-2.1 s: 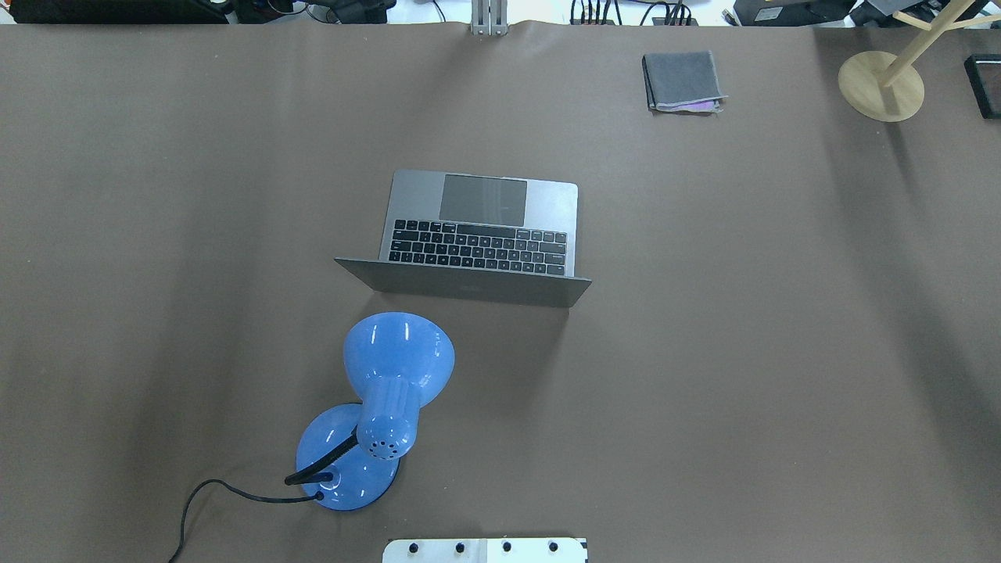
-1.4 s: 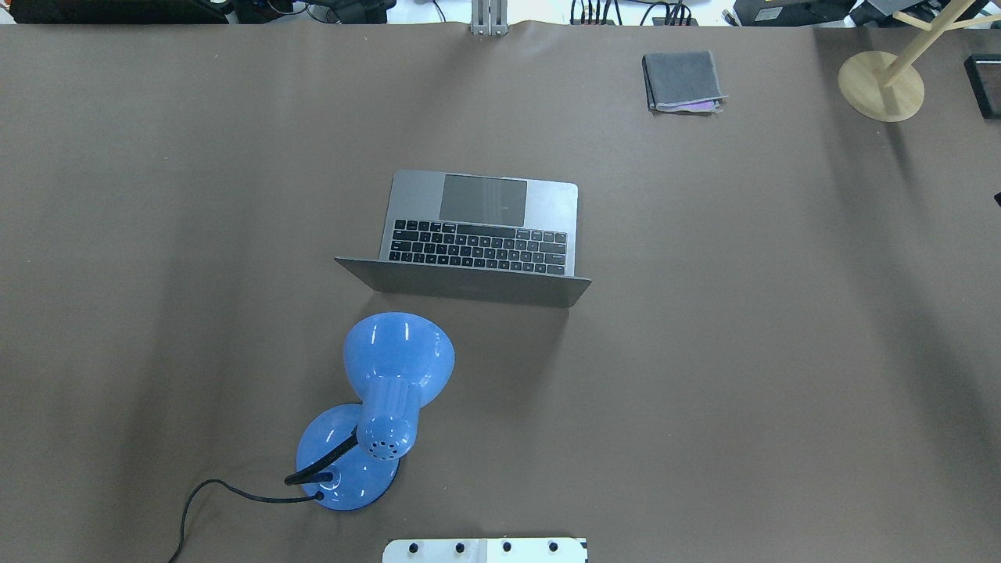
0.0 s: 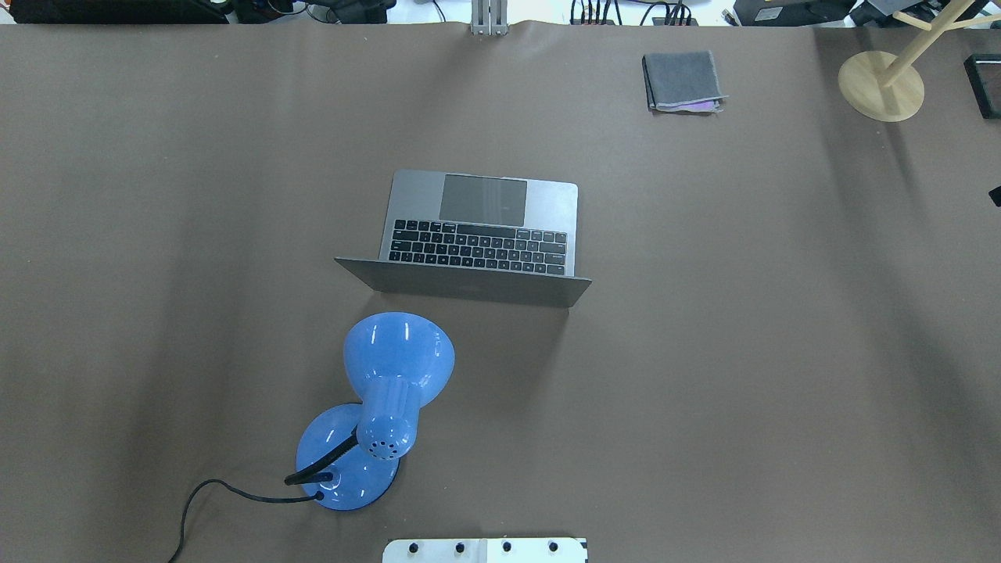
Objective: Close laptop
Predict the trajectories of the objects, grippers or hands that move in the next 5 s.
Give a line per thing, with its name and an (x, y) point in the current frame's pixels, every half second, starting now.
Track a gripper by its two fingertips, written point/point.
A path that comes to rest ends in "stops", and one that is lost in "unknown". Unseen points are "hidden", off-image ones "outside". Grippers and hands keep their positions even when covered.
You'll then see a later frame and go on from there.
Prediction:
robot's left gripper: outside outside outside (75, 227)/(84, 226) (230, 267)/(230, 267) (309, 316)/(309, 316) (367, 328)/(367, 328) (386, 308)/(386, 308) (386, 277)/(386, 277) (398, 225)/(398, 225) (407, 189)/(407, 189)
robot's right gripper: (997, 198)/outside (897, 219)/(952, 210) (734, 270)/(768, 273) (625, 327)/(628, 328) (594, 323)/(594, 323) (581, 311)/(581, 311) (577, 300)/(577, 300) (573, 263)/(573, 263) (565, 224)/(565, 224) (559, 197)/(559, 197) (552, 176)/(552, 176)

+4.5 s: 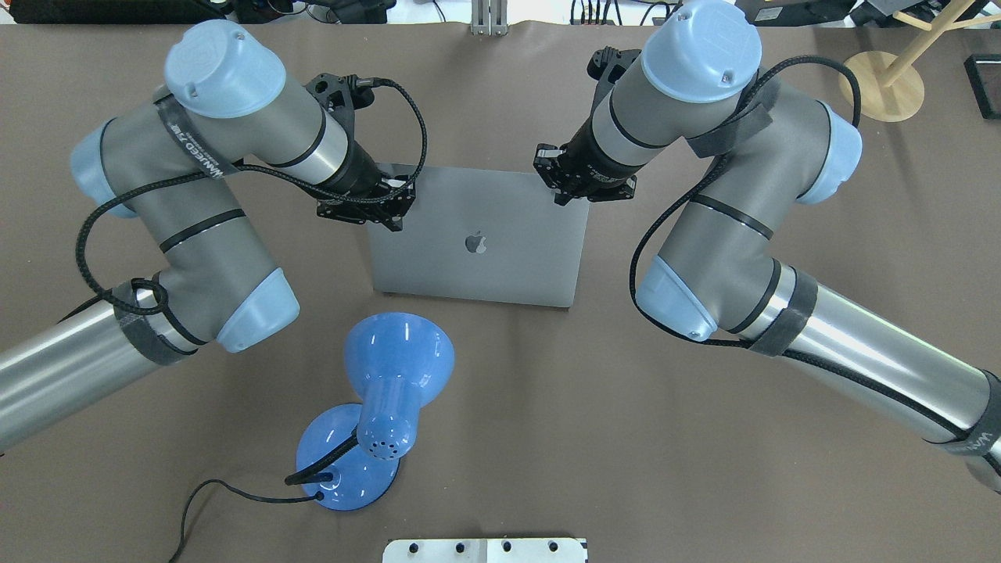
robot's left gripper: (397, 228)/(397, 228) (406, 192)/(406, 192) (412, 172)/(412, 172) (411, 178)/(411, 178) (414, 174)/(414, 174) (309, 155)/(337, 154) (70, 151)/(130, 164) outside outside outside outside
robot's right gripper: (559, 198)/(559, 198) (553, 177)/(553, 177) (543, 170)/(543, 170) (543, 179)/(543, 179) (546, 173)/(546, 173) (636, 130)/(660, 140) (803, 125)/(859, 136) (994, 151)/outside outside outside outside

